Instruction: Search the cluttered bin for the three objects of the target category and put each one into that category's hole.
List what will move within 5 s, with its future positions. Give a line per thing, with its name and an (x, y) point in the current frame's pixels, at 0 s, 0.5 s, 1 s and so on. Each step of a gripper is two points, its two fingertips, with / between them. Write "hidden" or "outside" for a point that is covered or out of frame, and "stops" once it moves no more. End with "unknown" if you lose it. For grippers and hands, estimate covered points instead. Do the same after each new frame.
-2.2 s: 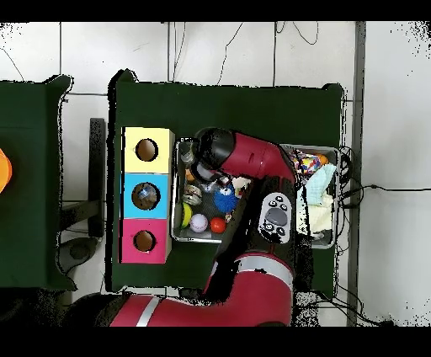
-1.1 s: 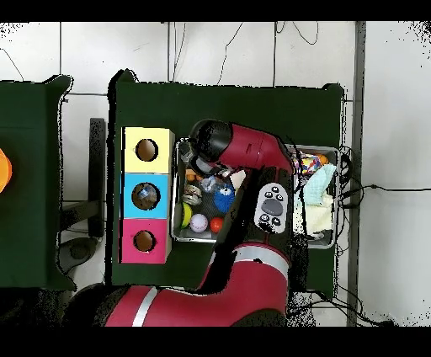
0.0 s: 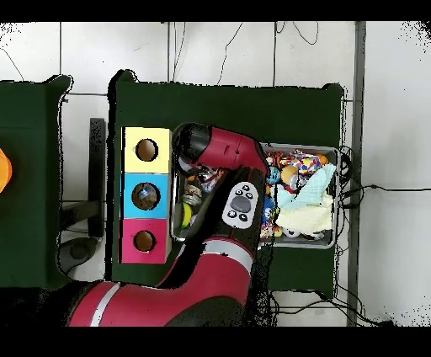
gripper: (204, 167)/(211, 177) (209, 161)/(216, 171) (209, 165)/(216, 175) (209, 171)/(215, 181) (213, 180)/(219, 190) (219, 186)/(224, 196) (218, 186)/(224, 196) (211, 189)/(217, 200) stops

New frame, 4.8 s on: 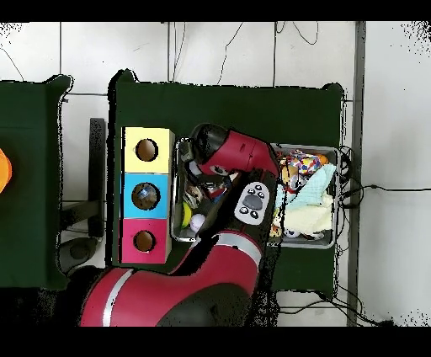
gripper: (209, 189)/(215, 199) (208, 189)/(214, 199) (207, 183)/(213, 193) (205, 178)/(211, 188) (207, 176)/(212, 186) (211, 174)/(216, 184) (211, 174)/(216, 184) (211, 174)/(217, 184) (213, 173)/(218, 183) (214, 172)/(220, 182) (218, 175)/(218, 175)

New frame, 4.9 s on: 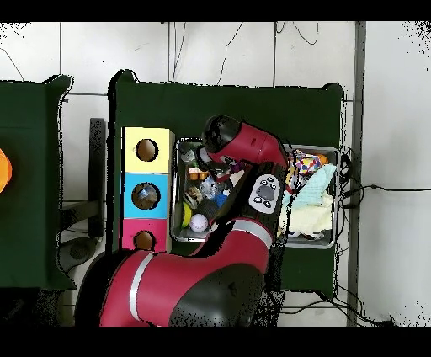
gripper: (218, 176)/(218, 176) (218, 175)/(218, 175) (218, 175)/(218, 175) (220, 180)/(220, 180) (221, 173)/(221, 173) (225, 174)/(225, 174) (226, 171)/(231, 182) (227, 170)/(232, 181) (223, 164)/(228, 176) (217, 159)/(222, 170) (213, 159)/(219, 171)

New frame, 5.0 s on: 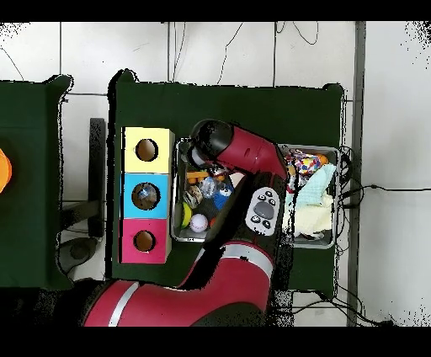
crumpled clear plastic bottle: (209, 187) (209, 187) (209, 187) (209, 187) (211, 187) (215, 187) (215, 187) (217, 187) (221, 182) hidden hidden
gripper: (213, 159)/(219, 171) (210, 163)/(215, 174) (201, 169)/(207, 180) (197, 177)/(203, 187) (202, 181)/(208, 191) (214, 185)/(219, 195) (216, 189)/(219, 194) (219, 192)/(220, 194) (224, 187)/(225, 189) (232, 170)/(233, 173) (228, 161)/(229, 164)

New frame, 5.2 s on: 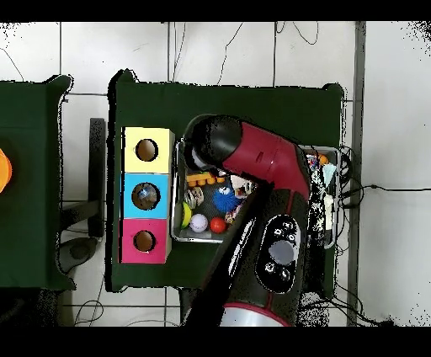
gripper: (220, 157)/(221, 160) (190, 154)/(192, 157) (160, 160)/(163, 163) (155, 171)/(157, 173) (155, 185)/(157, 187) (145, 196)/(147, 198) (137, 198)/(139, 200) (145, 194)/(147, 197) (156, 195)/(157, 198) (154, 196)/(156, 198) (146, 199)/(147, 201)

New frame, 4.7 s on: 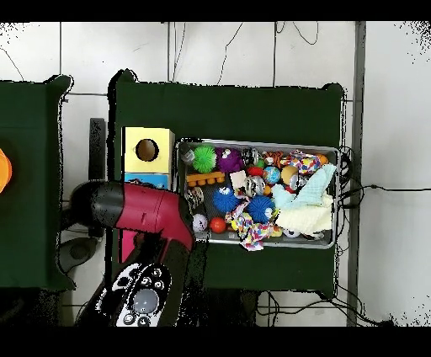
gripper: (152, 197)/(154, 199) (144, 199)/(146, 202) (146, 199)/(148, 202) (145, 197)/(152, 208) (143, 199)/(151, 211) (142, 199)/(149, 211) (142, 199)/(150, 211) (141, 205)/(148, 217) (141, 209)/(149, 223) (149, 206)/(156, 220) (160, 205)/(166, 219)

